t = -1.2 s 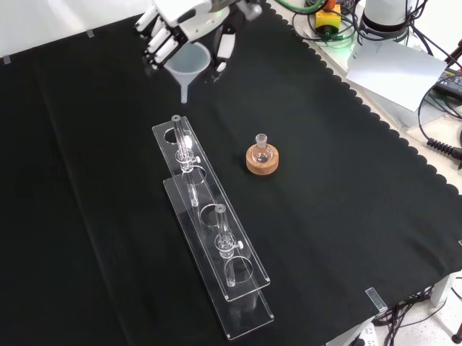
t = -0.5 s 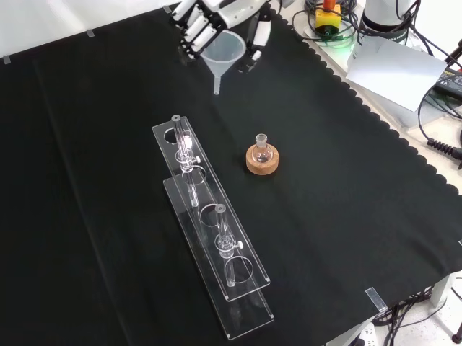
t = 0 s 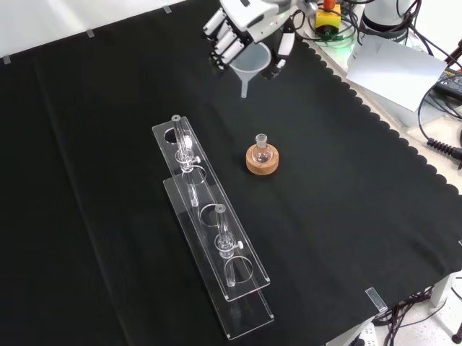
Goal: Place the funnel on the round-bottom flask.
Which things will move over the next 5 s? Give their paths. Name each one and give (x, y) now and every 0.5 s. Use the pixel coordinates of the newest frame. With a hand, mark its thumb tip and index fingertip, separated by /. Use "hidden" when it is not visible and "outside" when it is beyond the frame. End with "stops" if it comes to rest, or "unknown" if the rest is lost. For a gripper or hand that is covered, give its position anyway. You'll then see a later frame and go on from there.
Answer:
translucent plastic funnel: (248, 65) (260, 77) (264, 92) (265, 103) (264, 108) (265, 110) (264, 113) (263, 116) (261, 119) (260, 121) (262, 123)
white five-fingered robot hand: (269, 74)/(220, 71) (280, 86)/(233, 82) (283, 101)/(238, 98) (283, 111)/(240, 109) (283, 116)/(240, 114) (283, 118)/(240, 116) (282, 121)/(239, 119) (281, 123)/(238, 123) (280, 126)/(237, 125) stops

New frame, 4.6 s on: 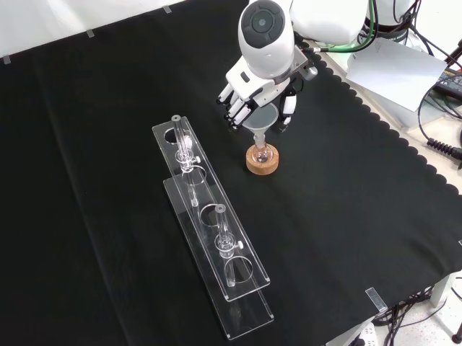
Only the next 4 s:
white five-fingered robot hand: (278, 129)/(236, 128) (280, 130)/(238, 129) (283, 130)/(241, 129) (284, 131)/(243, 130) (283, 132)/(240, 131) (280, 131)/(237, 130) (280, 131)/(236, 130) (285, 129)/(233, 129) (291, 127)/(231, 128)

